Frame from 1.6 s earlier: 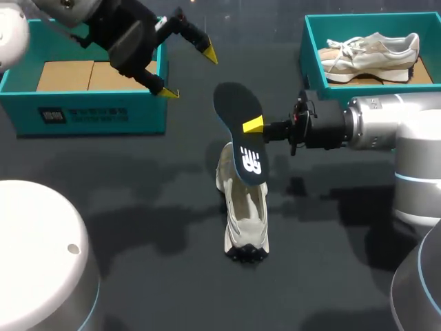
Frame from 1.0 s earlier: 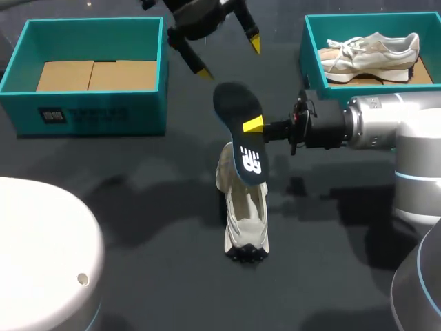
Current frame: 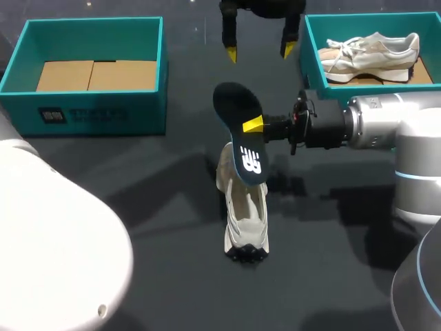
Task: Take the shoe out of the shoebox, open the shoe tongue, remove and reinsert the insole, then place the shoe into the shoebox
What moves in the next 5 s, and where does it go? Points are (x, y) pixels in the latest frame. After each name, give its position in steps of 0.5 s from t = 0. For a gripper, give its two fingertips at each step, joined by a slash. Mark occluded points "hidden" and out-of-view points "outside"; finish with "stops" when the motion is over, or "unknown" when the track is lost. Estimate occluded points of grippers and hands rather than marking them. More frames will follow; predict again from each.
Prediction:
black insole with white logo: (242, 132) (242, 132) (242, 132) (242, 132) (242, 132) (242, 132) (241, 132) (239, 133) (236, 134) (233, 135) (229, 137)
robot's left gripper: (279, 56)/(236, 60) (282, 56)/(239, 58) (278, 57)/(233, 63) (253, 66)/(209, 79) (232, 73)/(192, 93) (223, 70)/(190, 97) (212, 83)/(185, 113) (209, 95)/(190, 127) (221, 100)/(211, 131) (228, 115)/(225, 127) (231, 120)/(230, 126)
robot's right gripper: (242, 129)/(242, 131) (242, 129)/(242, 131) (242, 129)/(242, 131) (242, 129)/(242, 131) (242, 130)/(242, 131) (242, 130)/(242, 131) (242, 130)/(242, 131) (242, 130)/(242, 131) (236, 131)/(236, 133) (231, 133)/(230, 135) (227, 133)/(227, 135)

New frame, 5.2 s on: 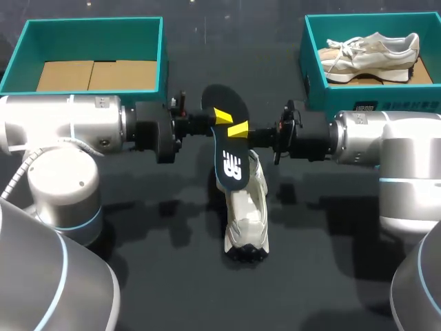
black insole with white logo: (229, 137) (229, 138) (223, 143) (215, 161) (211, 166) (216, 172) (217, 177) (220, 187) (232, 192) (237, 196) (241, 201)
robot's left gripper: (231, 122)/(231, 124) (232, 123)/(231, 125) (228, 127)/(227, 129) (219, 147)/(218, 149) (213, 148)/(213, 151) (223, 162)/(222, 164) (224, 167)/(224, 170) (224, 176)/(223, 179) (238, 189)/(237, 192) (246, 197)/(245, 200) (249, 198)/(248, 201)
robot's right gripper: (227, 133)/(227, 135) (227, 134)/(227, 136) (241, 131)/(239, 147) (254, 132)/(250, 153) (277, 140)/(269, 153) (299, 162)/(296, 162) (301, 170)/(306, 159) (309, 189)/(318, 170) (308, 218)/(311, 188) (296, 217)/(295, 184) (288, 227)/(287, 194)

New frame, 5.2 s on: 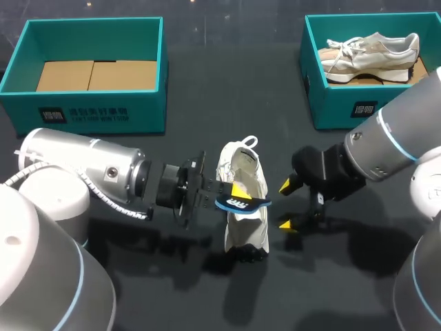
black insole with white logo: (243, 203) (246, 205) (247, 204) (249, 203) (250, 203) (252, 203) (253, 202) (254, 201) (254, 201) (250, 203) (247, 203)
robot's left gripper: (250, 202)/(249, 204) (252, 202)/(252, 205) (253, 204)/(252, 207) (256, 204)/(256, 207) (257, 203)/(257, 206) (257, 202)/(257, 205) (260, 202)/(260, 204) (260, 200)/(260, 203) (260, 200)/(260, 203) (256, 204)/(256, 206) (253, 202)/(253, 205)
robot's right gripper: (283, 230)/(282, 197) (271, 230)/(272, 198) stops

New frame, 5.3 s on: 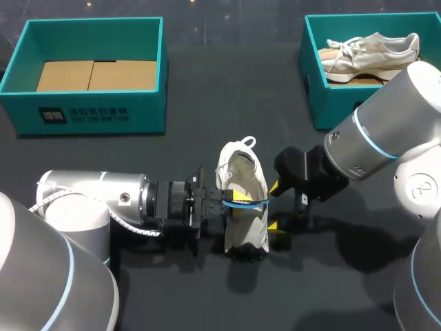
black insole with white logo: (245, 203) (243, 201) (243, 200) (246, 203) (247, 199) (245, 199) (243, 196) (241, 189) (244, 190) stops
robot's left gripper: (250, 203)/(250, 206) (247, 201)/(247, 203) (247, 201)/(247, 203) (249, 196)/(248, 206) (252, 194)/(252, 205) (256, 200)/(256, 204) (251, 201)/(250, 203) (247, 198)/(247, 201) (250, 194)/(250, 203) (252, 200)/(252, 203) (253, 198)/(253, 201)

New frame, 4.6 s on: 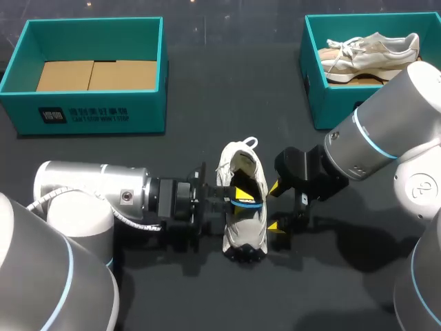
robot's left gripper: (252, 201)/(252, 204) (253, 198)/(253, 200) (255, 198)/(254, 204) (249, 201)/(248, 210) (249, 203)/(249, 205) (253, 200)/(251, 210) (253, 211)/(252, 213) (255, 207)/(254, 209) (251, 201)/(248, 212) (244, 204)/(240, 213) (219, 196)/(213, 205)
robot's right gripper: (271, 231)/(272, 199) (271, 231)/(272, 199) (271, 231)/(272, 199) (271, 231)/(272, 199) (271, 231)/(272, 199) (271, 231)/(272, 199) (271, 231)/(272, 199) (271, 231)/(272, 199) (271, 231)/(272, 199) (284, 230)/(286, 199) (308, 226)/(309, 195)

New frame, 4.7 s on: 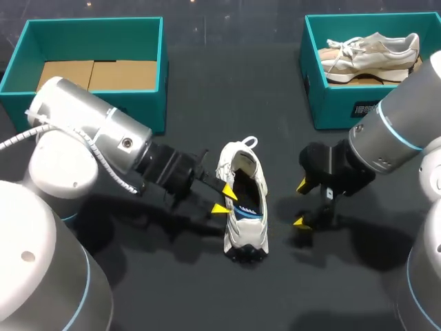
robot's left gripper: (235, 202)/(230, 212) (207, 187)/(201, 195) (181, 182)/(180, 183) (180, 179)/(180, 179) (208, 172)/(208, 172) (225, 189)/(225, 189) (235, 205)/(234, 205) (238, 214)/(238, 214) (243, 217)/(243, 217) (239, 227)/(239, 227) (250, 227)/(250, 227)
robot's right gripper: (296, 227)/(298, 196) (309, 226)/(311, 195) (333, 223)/(337, 193) (345, 225)/(348, 194) stops

